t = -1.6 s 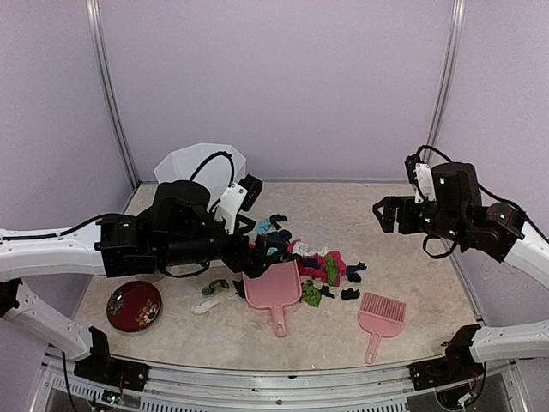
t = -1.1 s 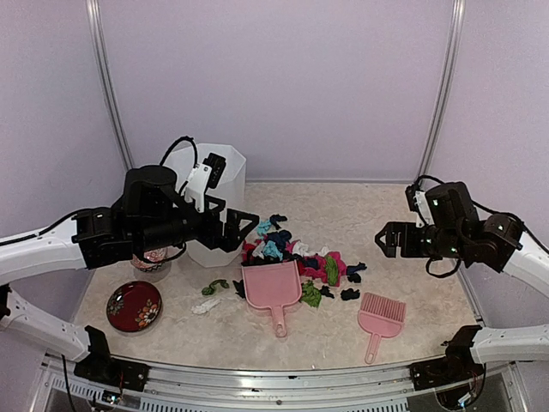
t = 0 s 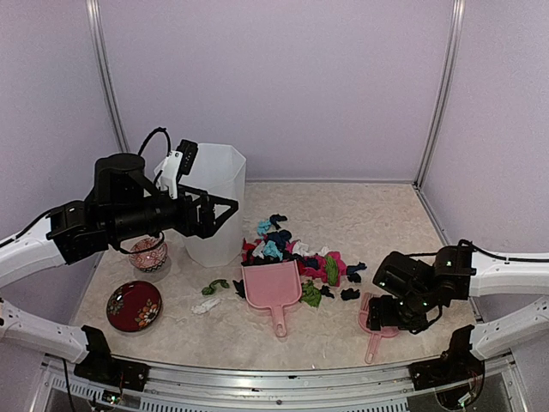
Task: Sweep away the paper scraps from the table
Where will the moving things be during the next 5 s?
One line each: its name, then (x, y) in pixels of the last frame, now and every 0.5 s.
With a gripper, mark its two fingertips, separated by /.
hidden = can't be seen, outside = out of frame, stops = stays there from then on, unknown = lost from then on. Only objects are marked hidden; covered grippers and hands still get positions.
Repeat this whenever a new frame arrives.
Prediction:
pink hand brush: (380, 321) (377, 321) (374, 320) (373, 319) (365, 303) (326, 272) (280, 274) (269, 277) (261, 280) (255, 276) (243, 264)
black paper scrap: (350, 294) (346, 294) (341, 294) (337, 294) (336, 295) (336, 295) hidden hidden hidden hidden (336, 295)
robot's left gripper: (208, 195)/(236, 205) (209, 202)/(236, 213) (206, 201)/(233, 211) (205, 201)/(232, 211) (204, 204)/(233, 210) (218, 219)/(244, 221) (228, 252)/(251, 253) (241, 273)/(262, 274) (247, 281)/(256, 281) (246, 277)/(246, 277) (232, 264)/(232, 264)
robot's right gripper: (367, 324)/(400, 325) (358, 341)/(388, 343) (359, 341)/(380, 342) (367, 339)/(372, 339) (375, 329)/(381, 329) (342, 297)/(347, 293) (306, 294)/(308, 287) (288, 288)/(289, 280) (290, 289)/(290, 282) (289, 296)/(295, 264) (312, 268)/(327, 243)

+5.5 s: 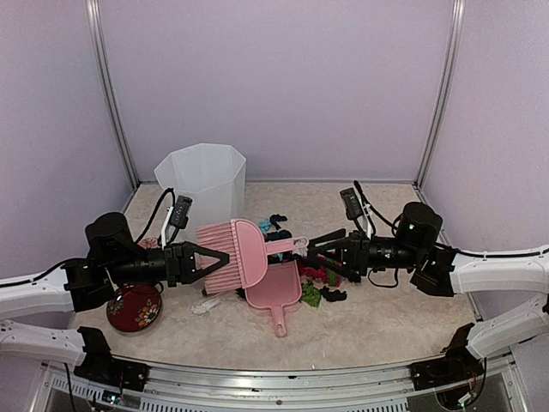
pink hand brush: (239, 253) (240, 250) (240, 249) (240, 250) (239, 252) (260, 241) (325, 209) (352, 219) (354, 221) (355, 224) (354, 228)
robot's left gripper: (227, 257)/(227, 257) (229, 254)/(229, 254) (229, 253)/(229, 253) (229, 255)/(229, 255) (226, 254)/(226, 254) (222, 245)/(223, 255) (230, 277)/(251, 279) (254, 308)/(287, 308) (264, 324)/(302, 325) (261, 326)/(294, 326) (270, 323)/(290, 324)
robot's right gripper: (309, 254)/(309, 246) (295, 240)/(287, 236) (292, 237)/(286, 235) (288, 241)/(285, 240) (286, 242)/(286, 242) (297, 234)/(297, 234) (360, 212)/(361, 212) (376, 220)/(377, 219) (380, 221)/(382, 221) (380, 224)/(382, 224) (381, 231)/(382, 231)

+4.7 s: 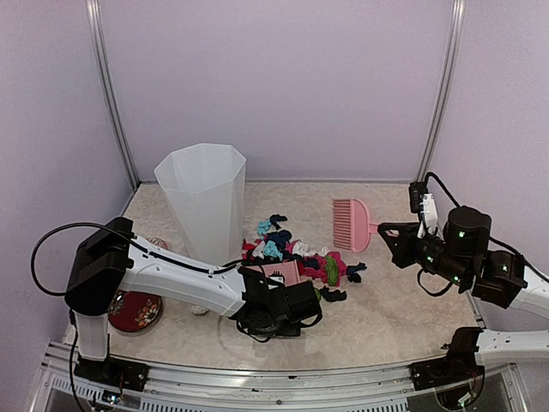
pink hand brush: (355, 226) (354, 230) (356, 230) (327, 240) (263, 278) (209, 297) (224, 284) (269, 258) (302, 232) (304, 247) (319, 261)
pink dustpan: (271, 289) (275, 289) (272, 274) (264, 232) (248, 182) (230, 170) (224, 175) (233, 186) (248, 203) (256, 236) (258, 278)
large magenta paper scrap: (326, 268) (326, 268) (326, 268) (326, 268) (326, 268) hidden (326, 268) (330, 267) (333, 267) (335, 267) (342, 266)
green paper scrap: (311, 294) (314, 294) (315, 294) (315, 294) (315, 294) (315, 294) (315, 294) (315, 294) (315, 294) (315, 294) (326, 287)
navy paper scrap: (279, 237) (279, 237) (279, 237) hidden (279, 237) hidden hidden hidden (289, 221) stops
white paper scrap: (206, 306) (206, 306) (206, 306) (206, 306) (206, 306) hidden hidden hidden hidden hidden (297, 254)
robot's left gripper: (265, 324)/(292, 324) (269, 321)/(280, 321) (264, 308)/(273, 309) (254, 273)/(263, 274) (235, 226)/(243, 228) (213, 218)/(221, 221) (208, 228)/(216, 230) (217, 230)/(224, 232) (229, 248)/(236, 251) (236, 278)/(243, 280) (236, 317)/(243, 319)
robot's right gripper: (381, 227)/(382, 227) (380, 232)/(381, 232) (381, 233)/(383, 233) (357, 232)/(358, 232) (288, 273)/(289, 273) (222, 283)/(223, 283) (235, 277)/(237, 277) (290, 245)/(291, 245) (326, 222)/(327, 223) (325, 237)/(327, 237) (334, 254)/(336, 254)

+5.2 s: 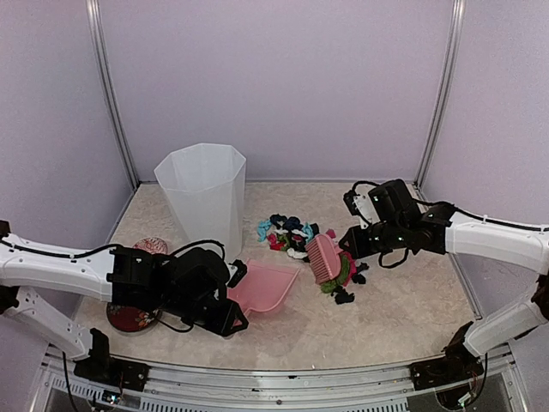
pink hand brush: (326, 257) (337, 233) (337, 223) (340, 228) (339, 229) (336, 229) (335, 231) (334, 233) (333, 235) (332, 236) (311, 215)
pink dustpan: (259, 290) (276, 304) (289, 300) (289, 300) (287, 300) (287, 300) (287, 300) (287, 300) (287, 300) (285, 298) (270, 280)
robot's left gripper: (238, 322)/(245, 325) (250, 331)/(257, 334) (263, 321)/(269, 325) (255, 316)/(272, 326) (246, 316)/(278, 336) (243, 312)/(275, 330) (253, 308)/(279, 322) (252, 313)/(274, 324) (259, 315)/(270, 321) (260, 316)/(267, 320) (246, 298)/(254, 302)
robot's right gripper: (342, 244)/(344, 243) (356, 223)/(358, 222) (364, 212)/(366, 212) (364, 217)/(366, 217) (363, 219)/(364, 218) (359, 219)/(361, 219) (358, 221)/(360, 220) (357, 222)/(359, 222) (356, 226)/(358, 226) (356, 227)/(358, 226) (333, 198)/(335, 198)

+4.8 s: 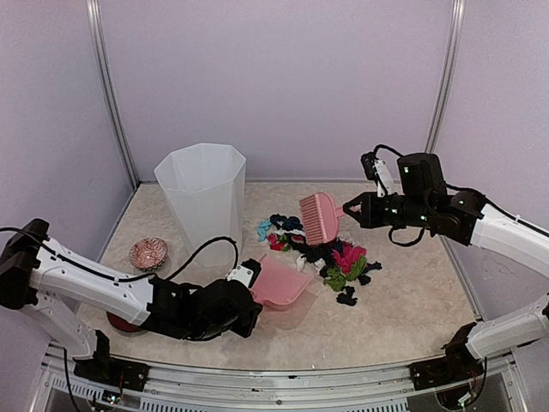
pink hand brush: (323, 217) (283, 209) (262, 217) (290, 228) (322, 233) (351, 203) (357, 203) (339, 207) (316, 230) (306, 250) (310, 250)
pink dustpan: (276, 284) (256, 270) (246, 278) (255, 290) (266, 299) (278, 298) (285, 294) (287, 289) stops
large magenta paper scrap: (349, 258) (349, 258) (349, 258) (353, 260) (356, 261) (357, 262) stops
green paper scrap: (335, 280) (335, 280) (335, 280) (335, 281) (335, 282) (335, 282) (335, 282) (335, 282) (335, 282) (337, 287) (339, 291)
navy paper scrap: (292, 223) (292, 223) (292, 223) (304, 227) (316, 229) (316, 229) (316, 229) (316, 229) (308, 235) (295, 259) (292, 270)
light blue paper scrap: (263, 230) (263, 230) (263, 230) hidden hidden (298, 244) (298, 244) (298, 244) (291, 248) (280, 272) (278, 283)
white paper scrap: (299, 264) (299, 264) (299, 264) (300, 264) (301, 264) (301, 265) (301, 265) (301, 265) (301, 266) (302, 273) (302, 280)
robot's left gripper: (252, 304)/(259, 308) (232, 294)/(241, 296) (221, 301)/(230, 303) (225, 307)/(233, 310) (241, 314)/(249, 318) (257, 311)/(264, 315) (258, 302)/(266, 306) (262, 300)/(269, 303) (264, 295)/(271, 298) (267, 296)/(274, 299) (266, 303)/(273, 306)
robot's right gripper: (345, 208)/(347, 208) (301, 200)/(302, 201) (279, 210)/(280, 211) (308, 221)/(309, 222) (345, 234)/(346, 235) (373, 203)/(375, 204) (378, 197)/(380, 196) (343, 204)/(344, 202) (320, 228)/(321, 227) (309, 247)/(310, 245) (322, 244)/(323, 242)

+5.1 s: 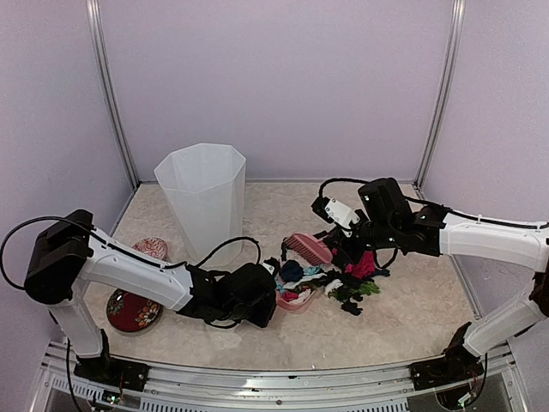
pink hand brush: (311, 249) (325, 240) (342, 228) (360, 214) (370, 211) (375, 210) (370, 210) (368, 216) (369, 223) stops
pink dustpan: (290, 289) (290, 290) (291, 287) (296, 265) (287, 217) (248, 160) (196, 154) (174, 160) (171, 144) (169, 133) (161, 133)
navy paper scrap: (292, 271) (291, 272) (290, 267) (294, 242) (285, 193) (244, 139) (189, 135) hidden (178, 124) hidden hidden
light blue paper scrap: (278, 284) (277, 285) (276, 280) (279, 254) (269, 206) (228, 154) hidden hidden (160, 131) (176, 139) hidden
white paper scrap: (302, 281) (302, 281) (302, 278) (306, 253) (300, 200) (263, 142) (209, 138) (194, 141) hidden hidden hidden
robot's left gripper: (266, 304)/(273, 307) (267, 306)/(274, 309) (264, 305)/(271, 309) (268, 286)/(276, 290) (266, 230)/(275, 233) (222, 181)/(231, 182) (163, 175)/(173, 176) (152, 180)/(161, 182) (156, 165)/(165, 170) (153, 154)/(159, 161) (145, 150)/(149, 158)
robot's right gripper: (325, 241)/(326, 240) (340, 231)/(341, 230) (360, 226)/(361, 224) (378, 215)/(380, 214) (393, 210)/(394, 209) (389, 215)/(391, 214) (385, 215)/(387, 214) (383, 221)/(385, 220) (385, 228)/(386, 227) stops

